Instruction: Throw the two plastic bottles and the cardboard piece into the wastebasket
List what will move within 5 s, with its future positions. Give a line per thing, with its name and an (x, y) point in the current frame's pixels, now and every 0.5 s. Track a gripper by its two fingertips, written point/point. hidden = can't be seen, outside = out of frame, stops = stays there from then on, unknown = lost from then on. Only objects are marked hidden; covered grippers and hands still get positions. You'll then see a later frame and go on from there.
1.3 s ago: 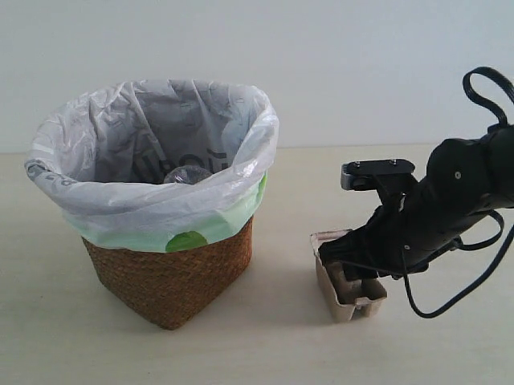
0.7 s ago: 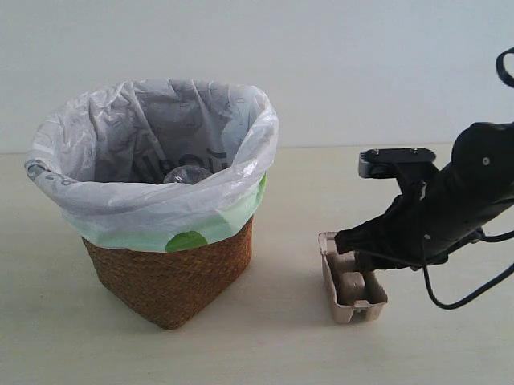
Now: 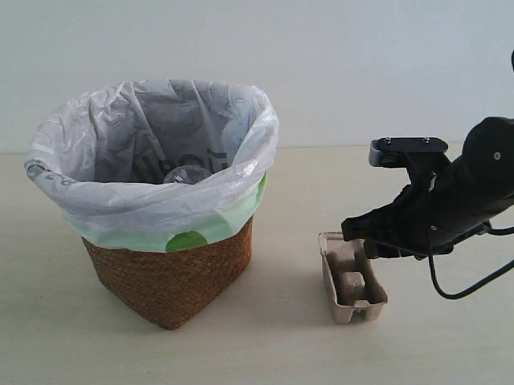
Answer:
beige cardboard egg-carton piece: (352, 278) (359, 276) (394, 235) (406, 161) (362, 65) (375, 47) (264, 125) (151, 184) stops
robot's right gripper: (366, 251)/(398, 249) (366, 276)/(396, 274) (381, 273)/(381, 273) (496, 169)/(496, 169) outside (506, 89)/(506, 89) outside outside (467, 157)/(472, 158) (505, 273)/(505, 273) outside

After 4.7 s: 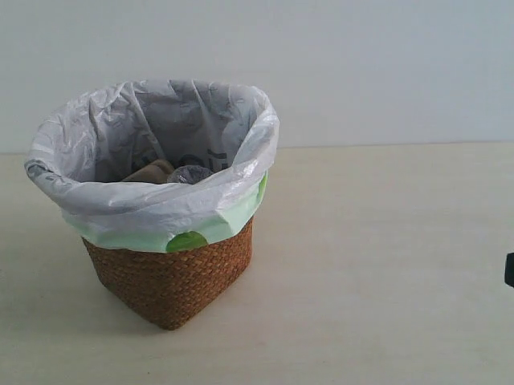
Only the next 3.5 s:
robot's right gripper: (511, 270)/(511, 270) outside outside outside outside stops

